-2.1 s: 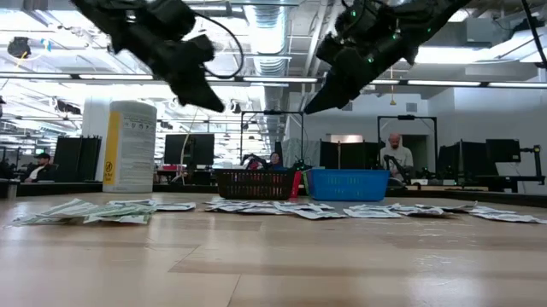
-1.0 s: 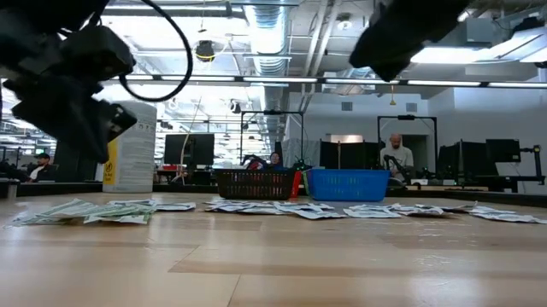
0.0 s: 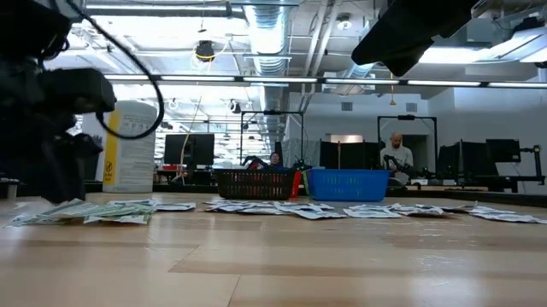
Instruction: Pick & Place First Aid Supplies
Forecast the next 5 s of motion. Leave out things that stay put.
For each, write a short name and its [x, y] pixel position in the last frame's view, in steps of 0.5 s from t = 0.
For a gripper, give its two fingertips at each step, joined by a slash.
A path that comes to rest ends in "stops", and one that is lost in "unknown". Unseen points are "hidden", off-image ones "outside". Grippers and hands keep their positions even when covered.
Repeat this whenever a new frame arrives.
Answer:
green and white bandage packet: [55, 212] [55, 212] [55, 212] [56, 214] [44, 214] [124, 171] [206, 132] [244, 101] [265, 122] [270, 148] hidden
green and white bandage packet: [104, 211] [104, 211] [104, 211] [107, 211] [108, 211] [124, 213] [130, 213] stops
green and white bandage packet: [118, 217] [118, 217] [118, 217] [120, 219] [121, 219] [129, 220] stops
robot's left gripper: [80, 203]/[61, 201] [79, 204]/[60, 200] [86, 198]/[68, 193] [91, 217]/[77, 216] [82, 215]/[82, 215] [127, 131]/[127, 131] [188, 110]/[188, 110] [227, 80]/[227, 80] [257, 106]/[258, 106] [255, 139]/[256, 139] [256, 138]/[258, 136]
robot's right gripper: [355, 59]/[355, 59] [354, 59]/[354, 60] [353, 61]/[353, 61] [353, 61]/[353, 61] [353, 62]/[353, 62] [349, 66]/[349, 66] [324, 87]/[324, 87] [309, 113]/[309, 113] [307, 116]/[307, 116] [303, 108]/[303, 108] [299, 106]/[299, 106]

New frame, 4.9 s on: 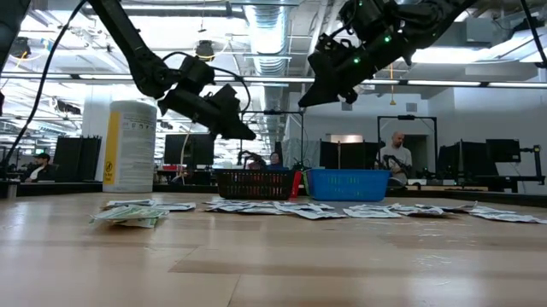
robot's left gripper: [254, 137]/[255, 136] [266, 127]/[269, 121] [216, 143]/[216, 136] [152, 160]/[133, 160] [159, 178]/[134, 185] [139, 183]/[107, 191] [141, 200]/[110, 209] [136, 206]/[107, 214] [117, 210]/[116, 210] [161, 150]/[160, 150] [174, 150]/[167, 153]
robot's right gripper: [300, 105]/[300, 105] [314, 128]/[314, 128] [309, 115]/[309, 115] [298, 92]/[298, 92] [305, 78]/[305, 78] [310, 82]/[310, 82] stops

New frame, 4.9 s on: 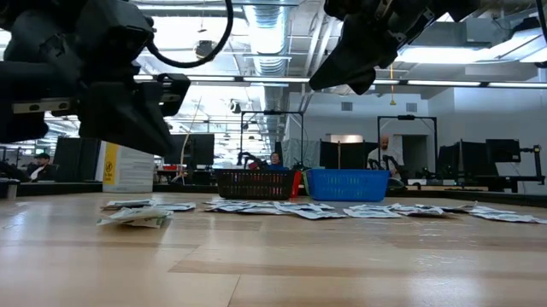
green and white bandage packet: [134, 215] [134, 215] [134, 215] [134, 215] [134, 215] [134, 211] [151, 182] [185, 136] [228, 116] [268, 121] [269, 142]
green and white bandage packet: [138, 220] [138, 220] [138, 220] [138, 220] [138, 220] [141, 215] [98, 214] [50, 213] stops
robot's left gripper: [171, 150]/[167, 151] [193, 154]/[177, 159] [199, 160]/[188, 160] [179, 178]/[173, 176] [155, 195]/[144, 193] [144, 217]/[128, 219] [124, 228]/[123, 228] [191, 139]/[191, 139] [233, 92]/[233, 92] [256, 122]/[257, 122] [256, 135]/[257, 135]
robot's right gripper: [313, 85]/[313, 85] [314, 84]/[314, 84] [320, 78]/[320, 78] [328, 92]/[328, 92] [331, 96]/[331, 96] [333, 97]/[333, 97] [333, 97]/[333, 97] [338, 108]/[338, 108] [340, 115]/[340, 116] [339, 116]/[339, 116] [333, 115]/[333, 115]

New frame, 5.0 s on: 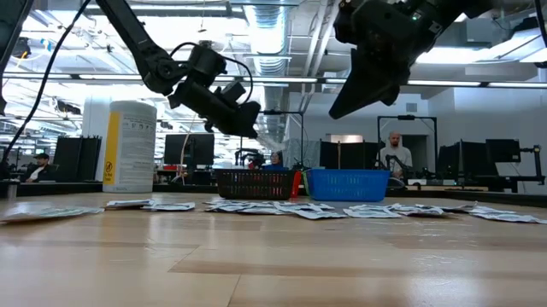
green and white bandage packet: [50, 213] [50, 213] [50, 213] [50, 213] [50, 213] [50, 213] [56, 211] [58, 191] [60, 172] [79, 152] [164, 128]
robot's left gripper: [256, 135]/[257, 135] [257, 133]/[261, 133] [260, 100]/[262, 99] [200, 72]/[197, 67] [125, 124]/[108, 115] [66, 205]/[37, 201] [95, 198]/[75, 197] [85, 212]/[65, 212] [56, 218]/[55, 218] [114, 172]/[113, 172] [191, 145]/[191, 145]
robot's right gripper: [333, 115]/[333, 115] [335, 113]/[335, 114] [342, 111]/[342, 111] [330, 105]/[330, 105] [319, 108]/[319, 108] stops

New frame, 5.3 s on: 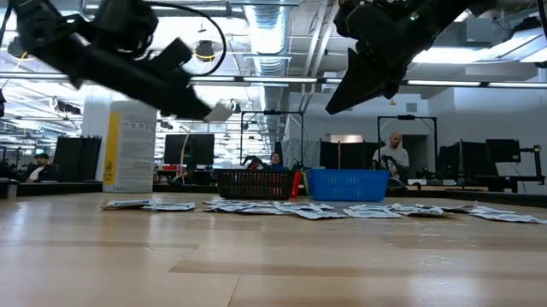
green and white bandage packet: [215, 113] [241, 98] hidden hidden hidden hidden hidden hidden hidden hidden hidden
robot's left gripper: [223, 120]/[223, 120] [237, 86]/[237, 86] [261, 131]/[261, 131] [263, 136]/[266, 135] [263, 119]/[265, 116] [214, 79]/[214, 73] [202, 78]/[202, 72] stops
robot's right gripper: [330, 111]/[330, 111] [334, 117]/[334, 117] [329, 109]/[329, 109] [330, 106]/[330, 106] [386, 145]/[386, 145] [420, 144]/[420, 144] [440, 218]/[430, 215] [432, 205]/[421, 202] [436, 200]/[428, 194] [429, 215]/[422, 209] [428, 215]/[422, 210]

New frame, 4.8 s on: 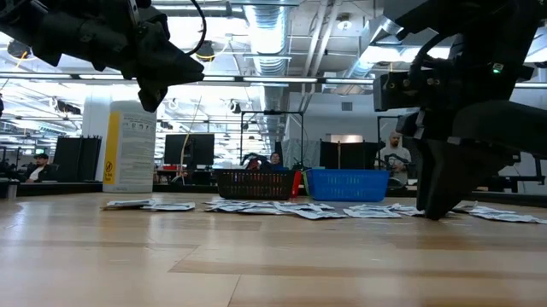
small white wipe packet: [425, 211] [422, 210] [386, 194] [338, 155] [317, 141] [331, 153] hidden hidden hidden hidden hidden
robot's left gripper: [203, 77]/[202, 70] [203, 77]/[202, 70] [203, 76]/[202, 70] [200, 82]/[199, 75] [202, 84]/[201, 79] [206, 94]/[207, 90] stops
robot's right gripper: [433, 216]/[425, 210] [420, 212]/[420, 212] [393, 172]/[393, 172] [320, 106]/[320, 106] [317, 135]/[317, 135] [333, 148]/[333, 148] [337, 150]/[339, 149] [348, 137]/[349, 136] [391, 137]/[391, 138] [441, 186]/[434, 185] [455, 194]/[447, 191]

